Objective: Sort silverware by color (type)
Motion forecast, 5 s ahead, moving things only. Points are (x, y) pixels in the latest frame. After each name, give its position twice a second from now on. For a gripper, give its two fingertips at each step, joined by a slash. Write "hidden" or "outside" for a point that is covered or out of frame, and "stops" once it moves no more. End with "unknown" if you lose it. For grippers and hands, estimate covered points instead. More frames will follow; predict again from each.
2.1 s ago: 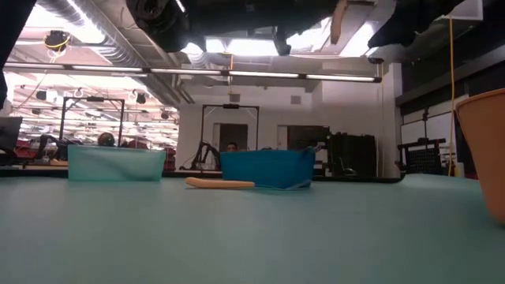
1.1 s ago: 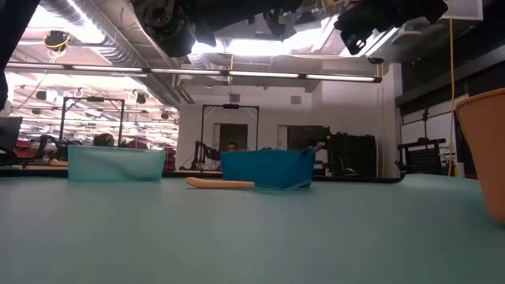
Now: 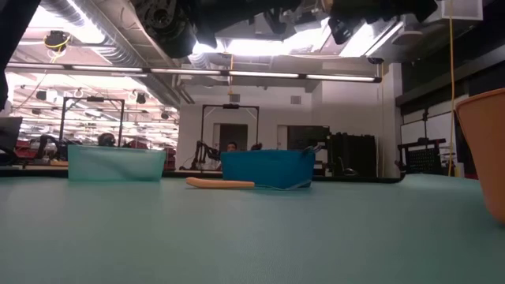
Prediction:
robot's right gripper: (328, 4)/(325, 9) outside outside outside outside outside outside outside outside outside outside

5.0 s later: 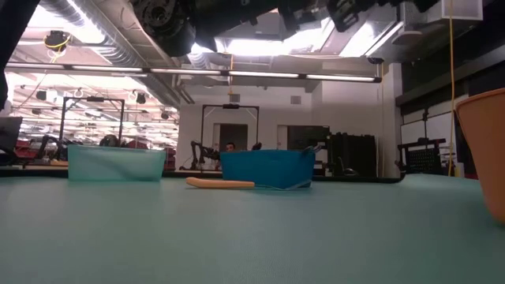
orange-handled utensil: hidden (411, 13) (485, 5) hidden hidden hidden hidden hidden hidden hidden hidden
robot's left gripper: outside (359, 21)/(362, 7) (354, 61)/(359, 50) stops
robot's right gripper: outside (404, 16)/(400, 20) outside/(501, 20) outside outside outside outside outside outside outside outside

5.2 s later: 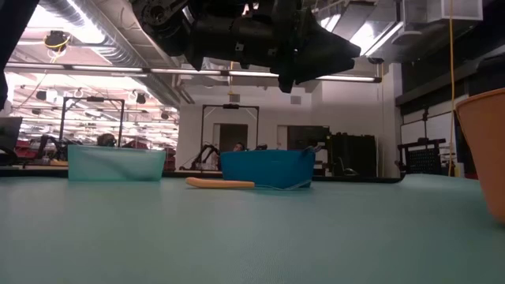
orange-handled fork: (246, 185) (246, 185) (246, 185) (246, 185) (246, 185) (246, 185) (246, 185) (246, 185) (246, 185) (245, 185) (262, 178)
robot's left gripper: (353, 63)/(358, 52) (353, 63)/(358, 52) (311, 93)/(318, 87) (242, 139)/(246, 139) (228, 149)/(231, 149) (224, 169)/(227, 170) (219, 188)/(221, 190) stops
robot's right gripper: outside outside outside outside/(470, 71) outside/(464, 68) outside/(464, 68) outside/(464, 68) outside/(464, 68) outside/(464, 68) (503, 60)/(464, 59) (487, 51)/(455, 54)

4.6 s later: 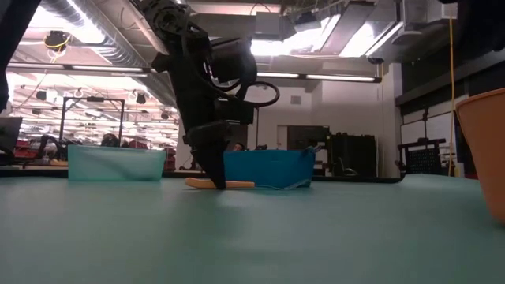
orange-handled fork: (245, 185) (268, 175) (296, 142) (333, 73) (345, 37) (340, 22) (335, 7) (332, 7) (329, 7) stops
robot's left gripper: (219, 190)/(219, 191) (227, 190)/(228, 190) (272, 168)/(275, 165) (339, 83)/(343, 76) (349, 27)/(352, 18) outside outside outside outside stops
robot's right gripper: (498, 49)/(460, 50) (485, 50)/(454, 54) (479, 50)/(449, 54) (472, 39)/(442, 45) (434, 21)/(415, 27) (395, 8)/(392, 15) outside outside/(354, 5) (323, 6)/(330, 18) outside/(329, 12) (316, 7)/(323, 20)

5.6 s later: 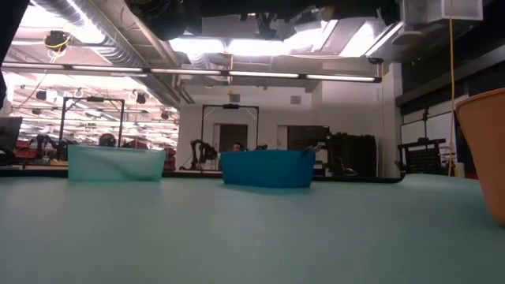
orange-handled fork: (327, 10) (328, 12) (329, 13) (343, 12) (381, 14) (411, 13) (445, 10) (473, 8) hidden hidden hidden
robot's left gripper: outside outside outside outside outside outside outside outside outside (139, 17)/(133, 5) (132, 30)/(126, 22)
robot's right gripper: (316, 8)/(322, 19) (318, 12)/(320, 15) (319, 13)/(320, 16) (332, 10)/(333, 13) (375, 25)/(375, 28) (406, 30)/(404, 34) (448, 14)/(444, 21) (492, 14)/(485, 21) outside outside outside

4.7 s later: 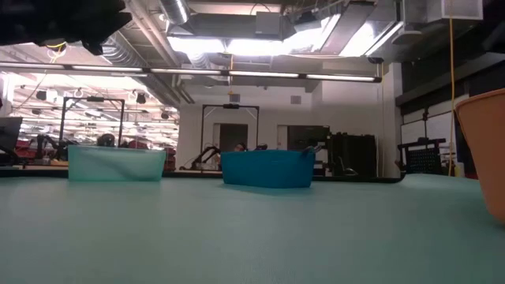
robot's left gripper: (133, 17)/(127, 7) (133, 43)/(129, 35) (134, 46)/(129, 38) (134, 46)/(129, 38) (134, 48)/(130, 41) (134, 49)/(130, 42) (134, 49)/(130, 43) (134, 49)/(130, 43) (134, 49)/(130, 43) (134, 49)/(130, 43) (134, 56)/(130, 50)

